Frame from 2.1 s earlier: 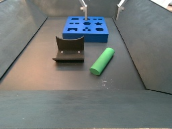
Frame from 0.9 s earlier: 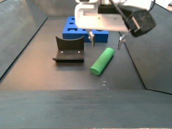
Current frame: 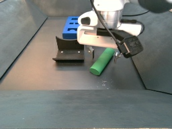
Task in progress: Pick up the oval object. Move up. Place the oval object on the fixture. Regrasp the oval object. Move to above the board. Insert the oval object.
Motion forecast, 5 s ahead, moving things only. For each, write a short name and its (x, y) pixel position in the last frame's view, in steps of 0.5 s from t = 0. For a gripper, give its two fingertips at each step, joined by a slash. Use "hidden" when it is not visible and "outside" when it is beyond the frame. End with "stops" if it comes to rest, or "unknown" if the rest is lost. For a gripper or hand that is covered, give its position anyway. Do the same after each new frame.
green oval peg: (102, 61) (102, 61) (102, 61) (102, 60) (101, 56) (101, 51) (102, 41) (104, 29) (104, 21) (96, 33) (87, 33)
gripper: (94, 58)/(114, 61) (92, 58)/(111, 62) (97, 59)/(106, 61) (98, 59)/(106, 60) (97, 58)/(105, 59) (98, 50)/(107, 51) (98, 42)/(108, 43) (100, 29)/(110, 31) (101, 19)/(112, 21) (90, 34)/(100, 33) (82, 33)/(92, 33)

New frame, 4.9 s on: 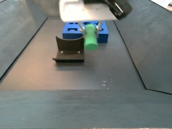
green oval peg: (91, 37) (73, 16) (69, 14) (70, 22) (71, 32) (70, 41) stops
gripper: (85, 37)/(94, 36) (70, 17)/(80, 18) (64, 12)/(74, 13) (64, 12)/(74, 12) (66, 26)/(75, 25) (65, 39)/(74, 39) (62, 40)/(77, 40) (57, 30)/(78, 30) (56, 16)/(78, 16) (67, 17)/(90, 16) (79, 17)/(101, 17)

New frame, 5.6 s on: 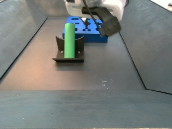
gripper: (88, 26)/(105, 29) (89, 28)/(104, 31) (90, 29)/(102, 31) (91, 31)/(99, 29) (95, 32)/(97, 26) (96, 33)/(97, 25) (96, 33)/(98, 25) (90, 33)/(91, 25) (83, 33)/(83, 25) (77, 33)/(76, 25) (73, 33)/(70, 25)

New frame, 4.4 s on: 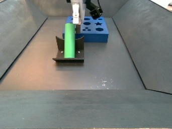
green oval peg: (70, 41) (70, 41) (67, 36) (62, 22) (56, 9) (63, 2) (90, 1) hidden hidden hidden hidden
gripper: (79, 33)/(77, 25) (74, 33)/(71, 25) (70, 28)/(69, 24) (66, 14)/(64, 7) outside outside outside outside outside outside outside

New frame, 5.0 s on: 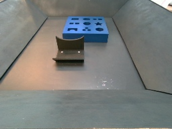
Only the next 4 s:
green oval peg: hidden hidden (90, 0) (89, 1) (90, 2) (87, 5) (86, 7) (86, 9) (86, 13)
gripper: outside outside outside outside outside outside outside outside (87, 5)/(86, 8)

